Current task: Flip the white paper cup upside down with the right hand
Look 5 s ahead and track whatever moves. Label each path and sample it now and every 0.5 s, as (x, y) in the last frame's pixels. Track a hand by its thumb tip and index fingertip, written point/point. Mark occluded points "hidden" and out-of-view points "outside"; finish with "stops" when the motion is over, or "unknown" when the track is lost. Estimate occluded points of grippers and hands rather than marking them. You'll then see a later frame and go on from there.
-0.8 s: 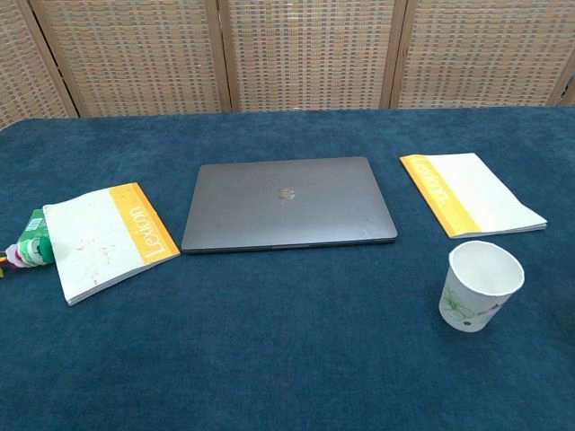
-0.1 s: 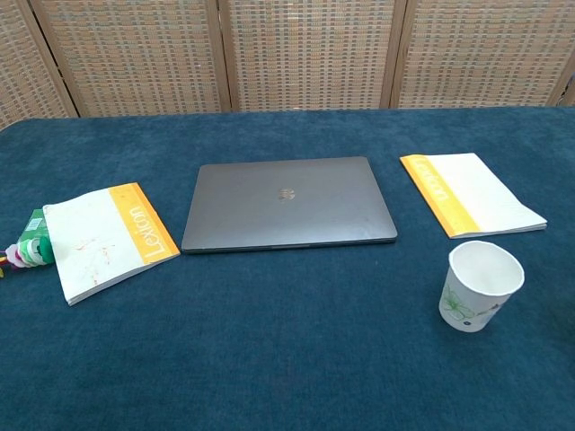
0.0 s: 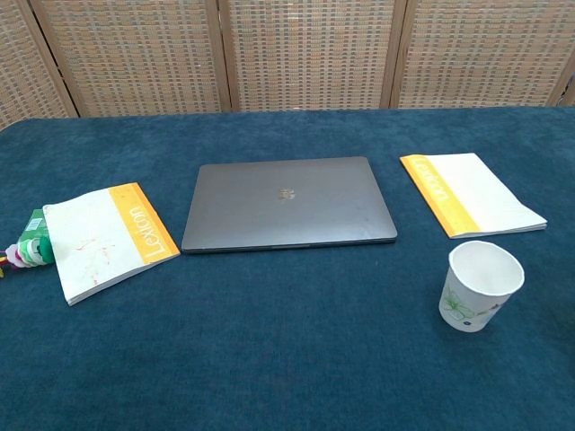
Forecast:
white paper cup: (478, 286) (478, 286) (478, 286) (478, 286) (481, 288) (466, 273) (446, 239) (436, 223) (464, 235) (480, 242) (481, 244)
right robot hand: outside (573, 262)/(542, 154) (535, 297)/(487, 198) (512, 315)/(462, 230) (500, 314)/(463, 248) (477, 295)/(451, 238) (455, 255)/(441, 204) (442, 233)/(439, 189) (474, 238)/(465, 180) (472, 255)/(456, 185) (458, 266)/(442, 205)

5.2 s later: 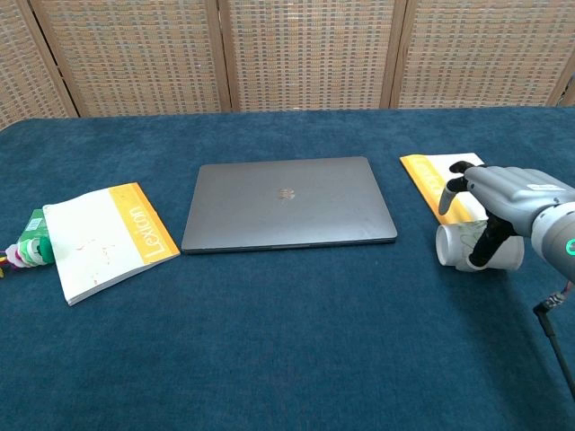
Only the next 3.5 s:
white paper cup: (481, 244) (483, 245) (465, 235) (445, 218) (437, 216) (440, 229) (455, 237) (461, 242)
right robot hand: (456, 266)/(442, 213) (458, 265)/(448, 223) (440, 248)/(437, 208) (423, 219)/(428, 181) (418, 211)/(427, 177) (423, 224)/(431, 190) (456, 235)/(458, 194) (511, 228)/(501, 151)

